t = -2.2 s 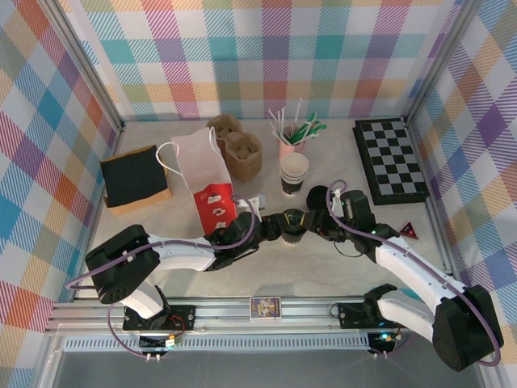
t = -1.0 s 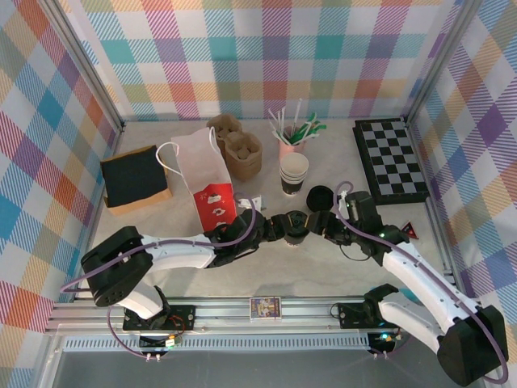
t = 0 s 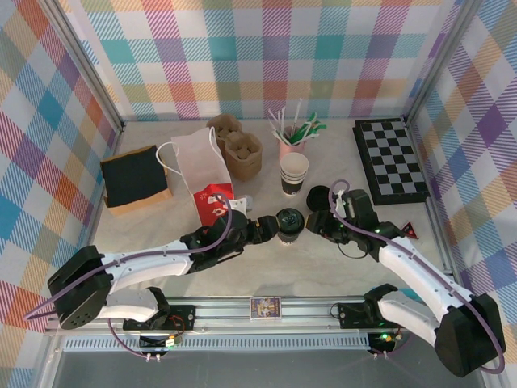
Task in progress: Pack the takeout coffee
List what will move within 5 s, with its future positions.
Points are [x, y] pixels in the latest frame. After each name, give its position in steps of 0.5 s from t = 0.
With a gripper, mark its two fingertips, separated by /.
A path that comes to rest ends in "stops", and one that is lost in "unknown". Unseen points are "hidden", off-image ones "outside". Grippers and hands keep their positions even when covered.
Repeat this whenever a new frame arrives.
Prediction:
black lidded coffee cup: [289, 226] [289, 226] [288, 226] [289, 226] [290, 224] [292, 221] [297, 218] [300, 218] stops
robot's left gripper: [260, 224]/[276, 221] [257, 233]/[269, 230] [257, 229]/[269, 226] [265, 226]/[276, 223] [267, 225]/[278, 222] [271, 222]/[281, 219] [278, 218]/[287, 216] [277, 221]/[289, 217] [270, 224]/[286, 221] [264, 211]/[282, 210] [197, 220]/[217, 219]
robot's right gripper: [306, 224]/[315, 228] [303, 223]/[312, 227] [303, 221]/[311, 226] [302, 220]/[311, 225] [303, 220]/[311, 224] [305, 217]/[312, 221] [311, 214]/[318, 219] [314, 214]/[324, 220] [317, 208]/[330, 215] [317, 193]/[332, 198] [279, 167]/[294, 169]

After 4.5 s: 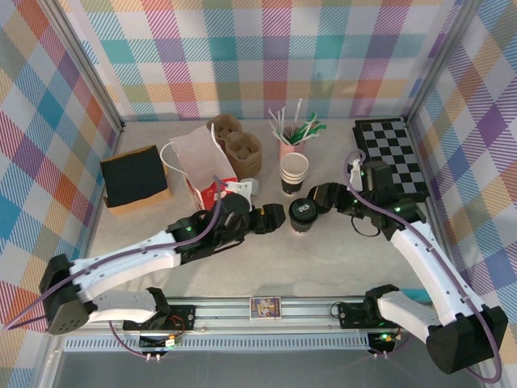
red and white paper bag: [208, 177] [208, 177] [207, 178] [202, 182] [200, 183] stops
single brown pulp cup carrier: [234, 139] [234, 139] [234, 139] [234, 139] [234, 139] [234, 139] [234, 139] [234, 139] [234, 139] [236, 140] [244, 145]
robot's left gripper: [264, 211]/[282, 210] [198, 220]/[218, 219] [159, 203]/[185, 197] [157, 191]/[182, 182] [162, 183]/[182, 176] [169, 176]/[178, 173] [168, 173]/[171, 171] [165, 170]/[168, 169] [161, 170]/[171, 166] [159, 170]/[169, 166] [157, 170]/[167, 166]
robot's right gripper: [317, 194]/[332, 199] [280, 167]/[295, 169] [243, 169]/[253, 169] [224, 185]/[234, 184] [234, 166]/[248, 164] [228, 150]/[244, 144] [230, 151]/[244, 144] [230, 154]/[242, 148] [231, 155]/[240, 150] [235, 157]/[242, 153] [241, 161]/[246, 158]

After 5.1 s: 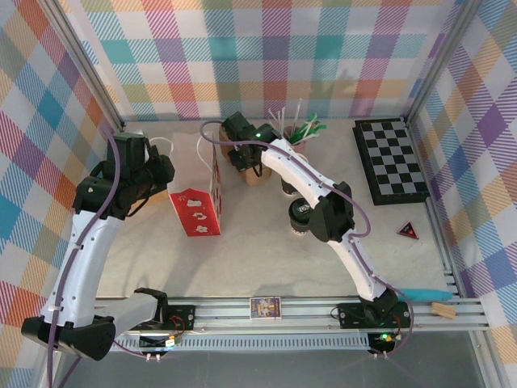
stack of brown pulp cup carriers: [246, 154] [251, 171] stops
single brown pulp cup carrier: [246, 145] [250, 162] stops
robot's right gripper: [242, 163]/[247, 160] [238, 180]/[247, 177] [240, 167]/[254, 157] [242, 172]/[249, 154] [246, 166]/[251, 149] [247, 168]/[252, 150] [249, 169]/[252, 153] [249, 171]/[252, 158] [250, 171]/[254, 159] [250, 174]/[256, 159] [250, 169]/[254, 157]

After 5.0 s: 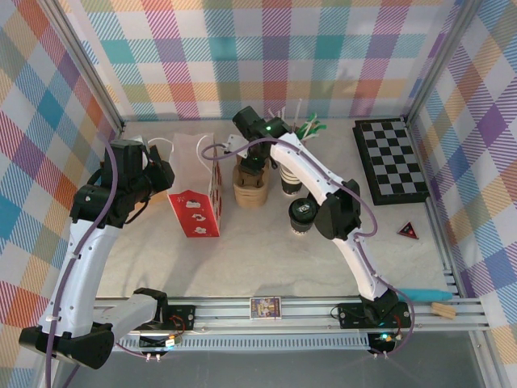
robot's right gripper: [250, 169]/[254, 157] [252, 171]/[256, 160] [252, 169]/[255, 160] [251, 161]/[254, 152] [253, 162]/[256, 154] [252, 163]/[256, 152] [252, 167]/[257, 154] [249, 187]/[252, 173] [244, 193]/[247, 182] stops

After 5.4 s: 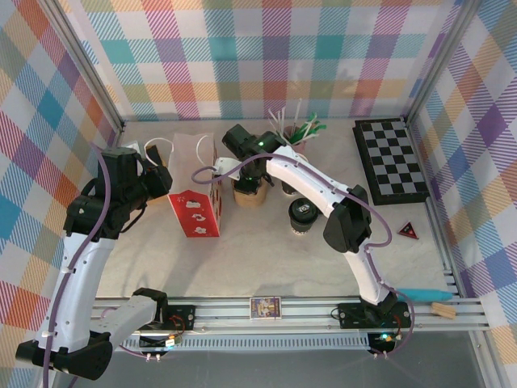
robot's right gripper: [243, 189]/[244, 184] [244, 184]/[245, 179] [244, 172]/[245, 167] [247, 163]/[248, 160] [254, 184]/[254, 180] [250, 188]/[252, 176] [246, 181]/[251, 161] [249, 157]/[261, 132] [249, 165]/[257, 142] stops

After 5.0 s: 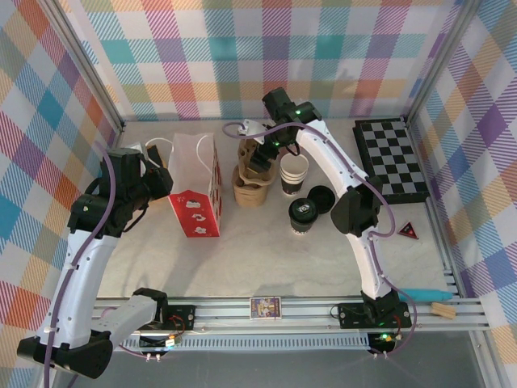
red and white paper bag: [195, 184] [195, 184] [195, 184] [195, 184] [195, 184] [195, 184] [196, 185] [195, 195] [198, 203] [200, 210] [203, 212]
single brown pulp cup carrier: [256, 155] [255, 154] [254, 153] [254, 152] [250, 143] [246, 151] [236, 151] [217, 144] [212, 164] [209, 183] [215, 195]
robot's left gripper: [154, 180]/[165, 177] [154, 180]/[165, 177] [154, 180]/[165, 176] [154, 180]/[165, 176] [153, 172]/[170, 166] [161, 169]/[173, 166] [170, 171]/[171, 171] [174, 180]/[174, 180] [173, 193]/[174, 193] [177, 198]/[178, 198] [181, 198]/[182, 198]
robot's right gripper: [252, 166]/[258, 145] [253, 168]/[258, 150] [253, 161]/[256, 153] [251, 154]/[254, 145] [248, 140]/[251, 128] [242, 155]/[245, 142] [230, 155]/[233, 141] [210, 146]/[214, 133] [200, 172]/[204, 162] [203, 186]/[207, 177] [211, 197]/[214, 187]

